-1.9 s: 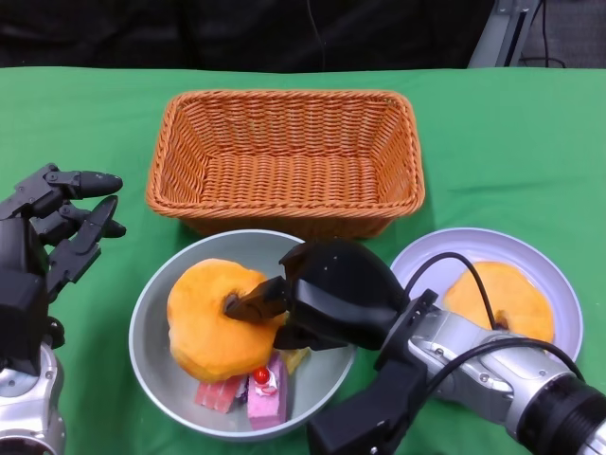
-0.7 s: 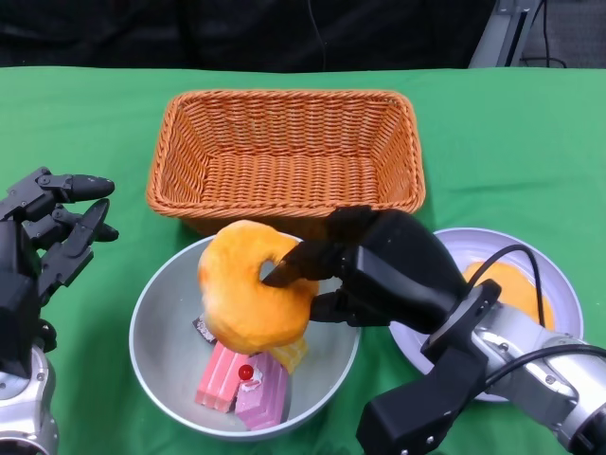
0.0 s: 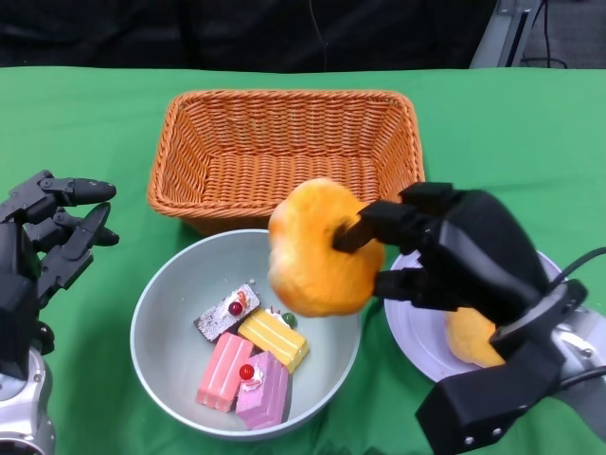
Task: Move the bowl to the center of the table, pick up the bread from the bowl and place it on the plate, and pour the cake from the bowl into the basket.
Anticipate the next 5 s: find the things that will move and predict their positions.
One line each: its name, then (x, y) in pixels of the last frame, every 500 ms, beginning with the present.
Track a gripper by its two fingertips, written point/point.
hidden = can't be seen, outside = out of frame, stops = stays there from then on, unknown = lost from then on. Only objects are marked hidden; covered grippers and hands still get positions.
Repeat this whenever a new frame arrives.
orange ring-shaped bread: (327, 247) (391, 228) (433, 258) (475, 288) (490, 301) (492, 301) (482, 291) (472, 285) (489, 300) (493, 305) (493, 305)
left gripper: (109, 204)/(115, 191) (111, 206)/(117, 192) (128, 212)/(135, 198) (145, 218)/(153, 204) (156, 223)/(164, 209) (162, 227)/(171, 214) (163, 230)/(171, 217) (164, 232)/(173, 219) (165, 235)/(173, 222) stops
right gripper: (373, 284)/(334, 244) (432, 268)/(400, 227) (474, 296)/(440, 255) (516, 323)/(481, 283) (527, 335)/(494, 295) (527, 340)/(495, 293) (516, 337)/(487, 282) (507, 331)/(483, 275) (503, 319)/(478, 262) (472, 307)/(451, 244) (454, 294)/(445, 225)

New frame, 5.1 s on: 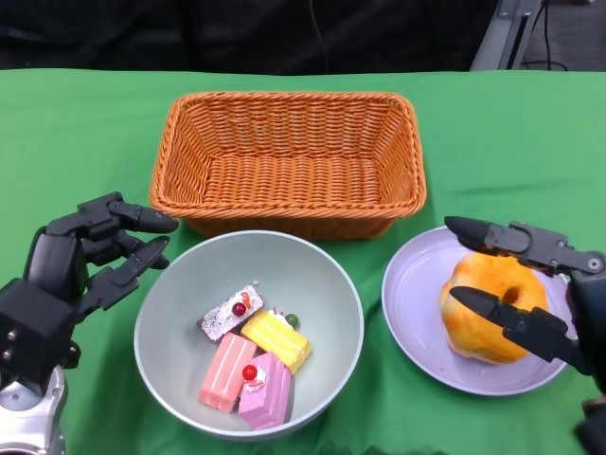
pale gray-green bowl: (249, 336) (250, 337) (268, 348) (278, 352) stops
chocolate cake slice: (231, 314) (232, 316) (246, 324) (255, 329) stops
yellow cake slice: (277, 340) (278, 342) (293, 350) (303, 357) stops
salmon pink cake slice: (227, 373) (229, 374) (244, 384) (254, 390) stops
purple cake slice: (265, 391) (267, 393) (284, 406) (295, 412) stops
left gripper: (168, 238)/(177, 225) (168, 244)/(176, 230) (176, 270)/(189, 244) (160, 330)/(187, 258) (141, 354)/(175, 261) (134, 392)/(188, 299) (126, 413)/(196, 325) (138, 393)/(206, 327) (143, 404)/(208, 363) (148, 415)/(210, 385) (155, 422)/(219, 395)
right gripper: (451, 291)/(445, 221) (478, 263)/(477, 223) (480, 270)/(480, 256) (478, 271)/(469, 287) (476, 271)/(465, 293) (475, 270)/(463, 294) (472, 266)/(460, 292) (474, 265)/(461, 291) stops

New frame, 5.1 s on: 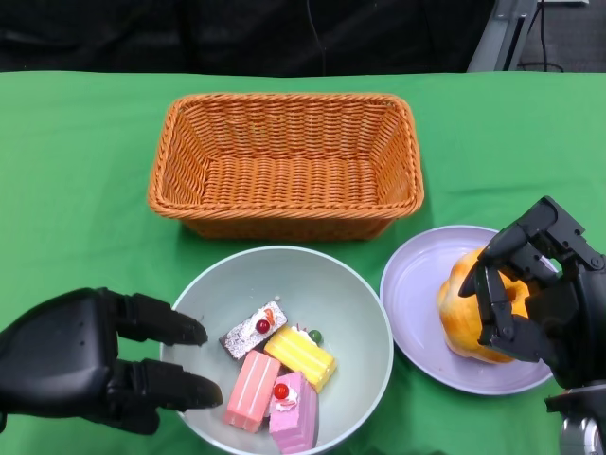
pale gray-green bowl: (276, 353) (276, 353) (276, 353) (276, 353) (277, 352) (279, 348) (283, 332) (281, 341) (281, 325) (282, 271) (294, 185)
chocolate cake slice: (254, 330) (254, 330) (254, 330) (254, 330) (254, 329) (257, 325) (260, 313) (261, 319) (262, 301) (264, 248) (274, 171)
yellow cake slice: (301, 357) (301, 357) (301, 357) (301, 357) (302, 356) (306, 349) (309, 333) (310, 346) (313, 332) (318, 277) (331, 194)
salmon pink cake slice: (252, 391) (252, 391) (252, 391) (253, 391) (255, 390) (260, 382) (267, 370) (261, 379) (259, 363) (262, 311) (279, 234)
purple cake slice: (294, 412) (294, 412) (294, 412) (294, 412) (294, 411) (300, 403) (307, 383) (300, 398) (298, 386) (306, 332) (326, 246)
left gripper: (156, 423)/(221, 396) (167, 433)/(229, 412) (177, 443)/(237, 427) (186, 450)/(242, 434) (192, 451)/(242, 431) (208, 447)/(250, 427) (227, 424)/(253, 408) (213, 433)/(232, 419) (207, 419)/(221, 408) (213, 372)/(224, 361) (241, 296)/(252, 282)
right gripper: (479, 266)/(461, 294) (481, 270)/(461, 298) (483, 273)/(462, 302) (484, 275)/(461, 304) (483, 274)/(460, 303) (485, 273)/(460, 302) (485, 273)/(460, 302) (484, 272)/(460, 302) (479, 273)/(456, 303) (465, 276)/(447, 307) (447, 287)/(435, 320)

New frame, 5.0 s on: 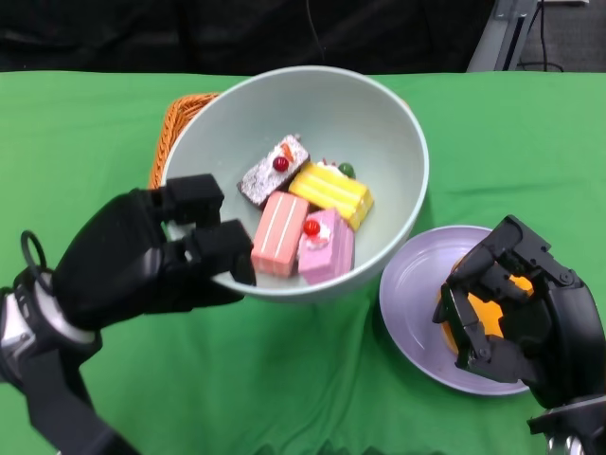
pale gray-green bowl: (294, 185) (302, 143) (310, 92) (333, 82) (361, 73) (365, 66) (372, 55) (365, 50) (347, 52) (338, 55) (322, 54)
chocolate cake slice: (274, 171) (279, 136) (287, 99) (312, 100) (338, 93) hidden hidden hidden hidden hidden hidden
yellow cake slice: (331, 194) (337, 154) (345, 103) (366, 101) (390, 93) hidden hidden hidden hidden hidden hidden
salmon pink cake slice: (279, 234) (290, 195) (309, 150) (336, 144) (367, 133) hidden hidden hidden hidden hidden hidden
purple cake slice: (326, 246) (335, 200) (354, 137) (381, 128) (407, 115) hidden hidden hidden hidden hidden hidden
left gripper: (241, 296)/(252, 282) (259, 254)/(273, 234) (292, 208)/(299, 170) (327, 196)/(331, 142) (356, 183)/(362, 120) (368, 166)/(365, 95) (382, 118)/(347, 40) (372, 83)/(317, 19) (347, 60)/(289, 19) (329, 44)/(270, 24) (299, 35)/(257, 34)
right gripper: (447, 287)/(435, 320) (434, 301)/(425, 335) (424, 312)/(418, 341) (419, 320)/(415, 314) (419, 325)/(416, 318) (419, 328)/(414, 320) (418, 327)/(413, 318) (418, 327)/(413, 318) (417, 330)/(412, 322) (413, 334)/(410, 327) (412, 334)/(409, 328)

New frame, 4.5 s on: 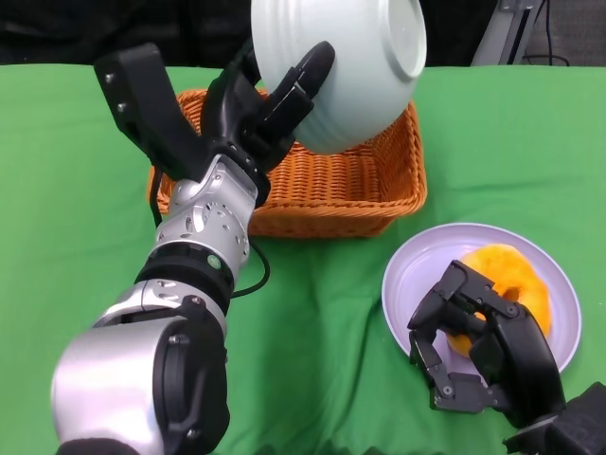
pale gray-green bowl: (338, 55) (322, 54) (310, 50) (319, 32) (321, 18) (306, 29) (277, 67) (249, 105) (240, 158) (245, 219) (249, 281)
left gripper: (329, 44)/(270, 24) (299, 35)/(257, 34) (278, 24)/(246, 38) (297, 9)/(247, 17) (313, 24)/(253, 4) (307, 86)/(256, 33) (272, 150)/(247, 109) (237, 215)/(237, 186) (218, 271)/(230, 249) (211, 321)/(225, 305) (204, 371)/(221, 360)
right gripper: (413, 334)/(410, 327) (412, 334)/(409, 328) (412, 334)/(408, 328) (412, 335)/(408, 330) (412, 335)/(408, 330) (413, 333)/(409, 327) (416, 328)/(412, 322) (418, 324)/(415, 318) (421, 324)/(417, 318) (425, 327)/(420, 322) (428, 330)/(422, 326)

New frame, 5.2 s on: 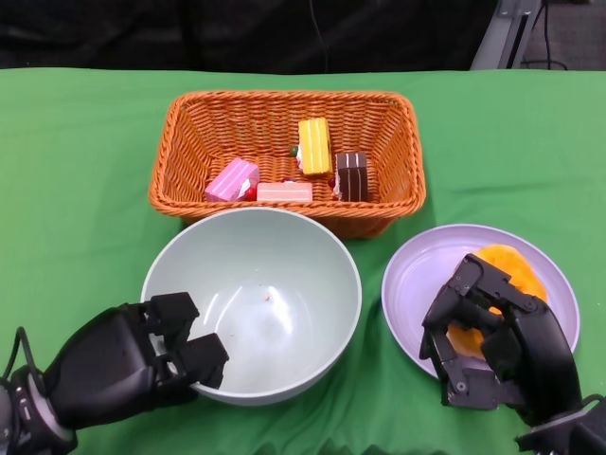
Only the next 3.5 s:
pale gray-green bowl: (251, 306) (255, 308) (261, 307) (269, 305) (277, 306) stops
left gripper: (202, 391)/(219, 382) (208, 399)/(238, 385) (212, 423)/(262, 348) (217, 415)/(270, 291) (226, 345)/(252, 242) (238, 317)/(252, 247) (253, 316)/(266, 288) (265, 316)/(276, 320)
right gripper: (429, 331)/(423, 327) (430, 334)/(426, 330) (429, 337)/(425, 332) (427, 337)/(423, 333) (427, 336)/(423, 332) (421, 332)/(420, 331) (412, 327)/(414, 329) (404, 322)/(410, 328)

